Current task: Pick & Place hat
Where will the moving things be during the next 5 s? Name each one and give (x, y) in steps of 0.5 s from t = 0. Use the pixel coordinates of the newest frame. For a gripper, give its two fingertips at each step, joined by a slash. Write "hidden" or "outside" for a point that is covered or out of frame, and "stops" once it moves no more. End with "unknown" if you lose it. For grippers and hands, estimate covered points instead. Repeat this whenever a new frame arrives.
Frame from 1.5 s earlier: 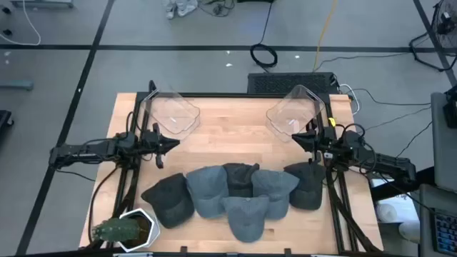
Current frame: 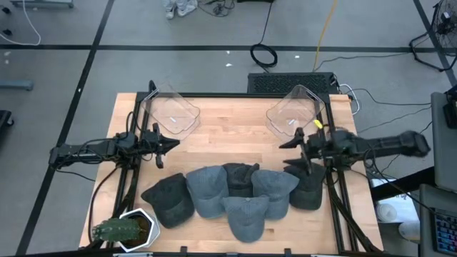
blue-gray baseball cap: (274, 192) (273, 194) (273, 196) (272, 198) (271, 199) (271, 201) (272, 202) (278, 188) (263, 167) (257, 160) (257, 166)
robot's right gripper: (281, 162)/(278, 149) (290, 179)/(291, 168) (286, 187)/(288, 178) (282, 193)/(281, 187) (282, 195)/(279, 188) (279, 196)/(276, 191) (280, 197)/(280, 197) (282, 192)/(282, 192) (272, 167)/(272, 167) (266, 160)/(266, 160) (263, 164)/(263, 164)

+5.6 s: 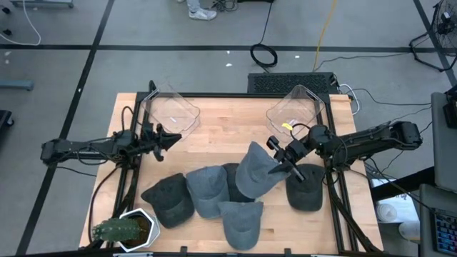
blue-gray baseball cap: (258, 171) (253, 177) (248, 186) (251, 189) (254, 192) (252, 190) (247, 184) (243, 177) (239, 170) (203, 114) (190, 103)
robot's left gripper: (183, 136)/(183, 138) (195, 142)/(192, 147) (234, 160)/(231, 170) (243, 165)/(238, 176) (242, 167)/(236, 178) (240, 166)/(236, 176) (238, 180)/(232, 190) (235, 185)/(235, 185) (233, 175)/(233, 175) (204, 124)/(204, 125) (183, 114)/(183, 115)
robot's right gripper: (268, 172)/(268, 172) (260, 180)/(260, 180) (257, 188)/(257, 188) (260, 194)/(260, 194) (262, 194)/(262, 194) (262, 187)/(262, 187) (258, 178)/(258, 178) (254, 175)/(254, 175) (254, 167)/(246, 152) (258, 159)/(253, 141) (258, 160)/(252, 141)

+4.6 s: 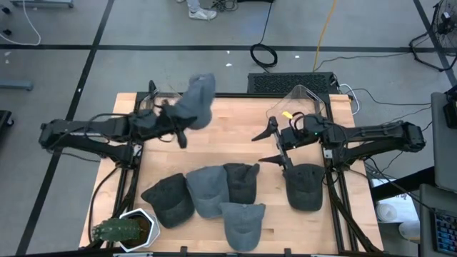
blue-gray baseball cap: (196, 103) (189, 103) (181, 103) (174, 103) (172, 108) (171, 110) (168, 111) (163, 111) (164, 111) (168, 117) (170, 118)
robot's left gripper: (197, 117)/(197, 117) (181, 115)/(181, 115) (183, 114)/(183, 114) (175, 109)/(175, 110) (176, 116)/(178, 117) (172, 112)/(178, 116) (171, 117)/(179, 121) (160, 116)/(171, 120) (160, 120)/(171, 122) (165, 128)/(174, 128) (168, 129)/(176, 126)

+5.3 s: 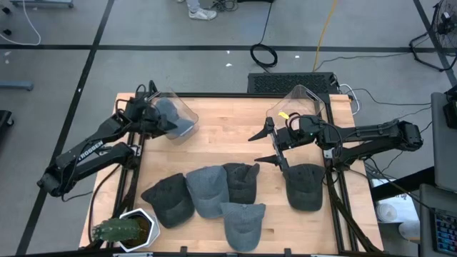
robot's left gripper: (170, 132)/(178, 127) (169, 135)/(177, 129) (172, 136)/(176, 131) (172, 147)/(170, 145) (178, 134)/(173, 138) (183, 125)/(183, 138) (169, 127)/(177, 141) (160, 134)/(169, 148) (144, 135)/(156, 146) (146, 135)/(157, 147) (144, 128)/(154, 139)
robot's right gripper: (254, 160)/(249, 141) (254, 160)/(249, 141) (254, 160)/(249, 141) (254, 160)/(249, 141) (254, 160)/(249, 141) (254, 160)/(249, 141) (254, 161)/(249, 142) (253, 153)/(249, 135) (253, 147)/(249, 129) stops

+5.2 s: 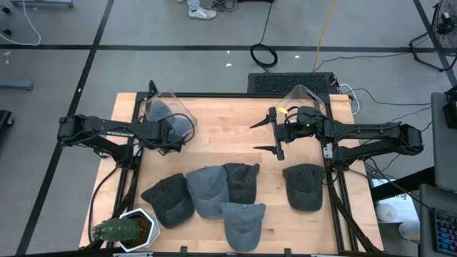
blue-gray baseball cap: (167, 120) (167, 119) (168, 118) (169, 117) (172, 114) (174, 113) stops
robot's left gripper: (147, 130)/(153, 136) (148, 130)/(148, 130) (144, 141)/(144, 142) (144, 136)/(144, 136) (155, 123)/(155, 123) (160, 115)/(161, 115) (165, 119)/(165, 119) (177, 119)/(177, 119) (179, 123)/(179, 123) (189, 121)/(190, 121) (202, 152)/(203, 158)

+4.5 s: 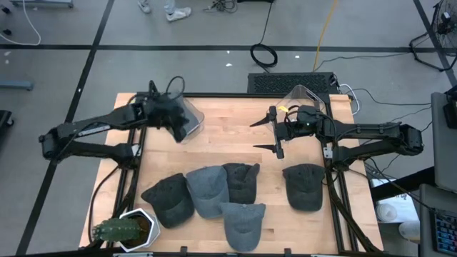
robot's left gripper: (189, 121)/(190, 121) (202, 152)/(203, 158) (209, 160)/(208, 169) (209, 172)/(208, 180) (209, 175)/(204, 183) (205, 169)/(204, 179) (201, 165)/(201, 173) (201, 164)/(203, 171) (204, 173)/(201, 180) (204, 179)/(202, 184) (205, 187)/(201, 191)

